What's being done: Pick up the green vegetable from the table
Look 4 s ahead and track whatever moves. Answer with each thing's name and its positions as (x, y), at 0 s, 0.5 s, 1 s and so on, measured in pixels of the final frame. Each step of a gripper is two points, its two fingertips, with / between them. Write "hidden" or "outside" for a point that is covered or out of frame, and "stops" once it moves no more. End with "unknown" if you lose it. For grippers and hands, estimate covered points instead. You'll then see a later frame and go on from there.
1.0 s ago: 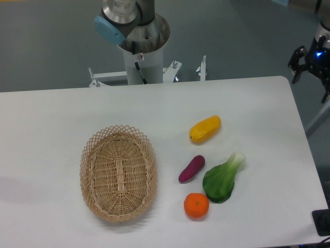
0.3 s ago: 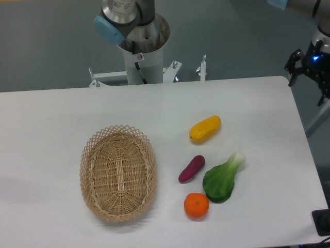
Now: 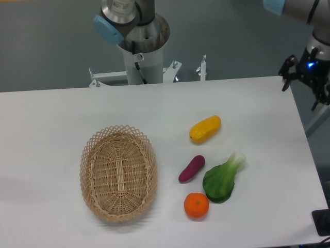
green bok choy: (222, 179) (222, 179) (222, 179) (222, 179) (222, 179) (224, 180) (234, 179) (246, 179) (241, 179)
gripper: (313, 106)/(287, 89) (292, 135)/(265, 118) (270, 158)/(245, 142) (251, 166)/(229, 149) (247, 166)/(226, 150) (243, 165)/(234, 158) (253, 164)/(244, 158) (267, 159)/(259, 154) (257, 158)/(247, 155)

